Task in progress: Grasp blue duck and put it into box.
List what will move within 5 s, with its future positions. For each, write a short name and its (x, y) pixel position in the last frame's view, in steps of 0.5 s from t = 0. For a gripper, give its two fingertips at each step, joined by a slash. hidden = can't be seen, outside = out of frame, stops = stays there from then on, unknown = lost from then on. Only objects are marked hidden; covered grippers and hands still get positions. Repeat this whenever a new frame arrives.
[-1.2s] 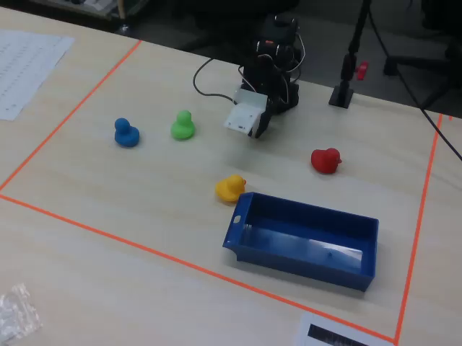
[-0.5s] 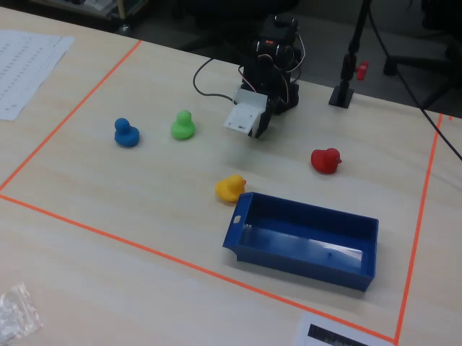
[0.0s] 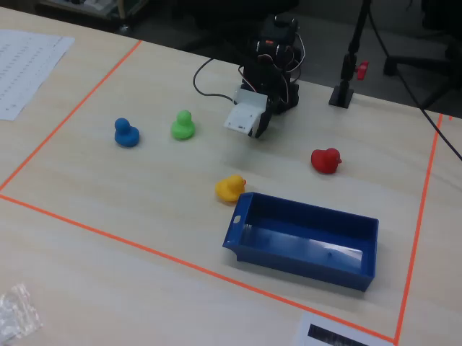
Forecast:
blue rubber duck: (127, 133) (127, 133) (127, 133) (127, 133) (127, 133) (127, 133) (127, 133) (127, 133) (128, 133) (191, 153) (253, 174)
black robot gripper: (250, 136)/(256, 138) (250, 136)/(256, 138) (202, 118)/(210, 126) (155, 100)/(164, 115) (108, 82)/(118, 103) (100, 98)/(108, 120) (107, 110)/(113, 130) (117, 125)/(123, 143) (121, 128)/(122, 136) (182, 152)/(187, 159) (243, 176)/(251, 182)

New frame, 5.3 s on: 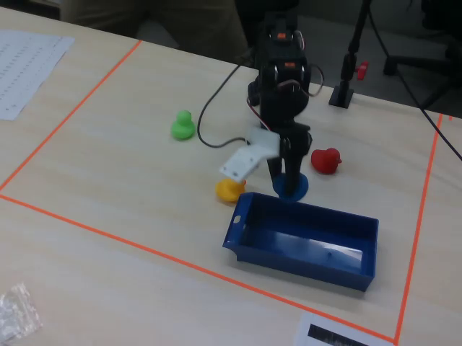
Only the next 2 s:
blue rubber duck: (290, 186) (302, 236) stops
black robot gripper: (279, 190)/(290, 196) (293, 226)/(313, 231) (271, 158)/(278, 158) (249, 145)/(255, 145) (248, 137)/(254, 138)

